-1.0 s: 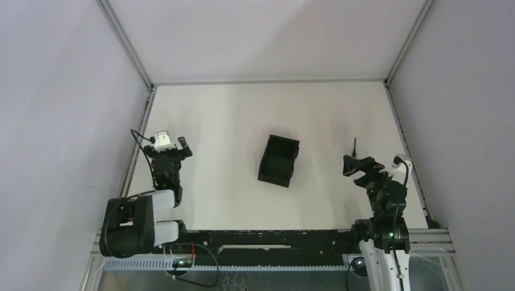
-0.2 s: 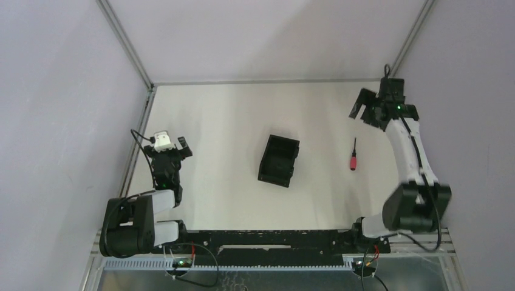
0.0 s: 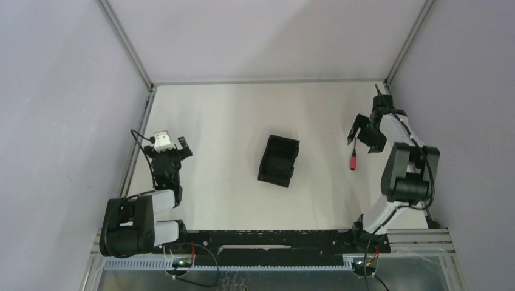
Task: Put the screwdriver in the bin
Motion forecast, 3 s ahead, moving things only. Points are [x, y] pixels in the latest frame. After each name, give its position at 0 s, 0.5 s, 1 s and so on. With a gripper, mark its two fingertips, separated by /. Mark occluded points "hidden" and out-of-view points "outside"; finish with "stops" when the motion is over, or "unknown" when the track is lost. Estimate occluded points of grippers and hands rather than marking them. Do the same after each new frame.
red-handled screwdriver: [354, 154] [356, 149] [350, 138] [324, 140] [287, 156] [280, 164] [280, 166]
right gripper: [348, 144]/[369, 153] [352, 152]/[360, 154] [348, 140]/[353, 141] [321, 142]/[327, 142] [284, 157]/[290, 156] [274, 161]/[286, 160] [280, 151]/[294, 152]

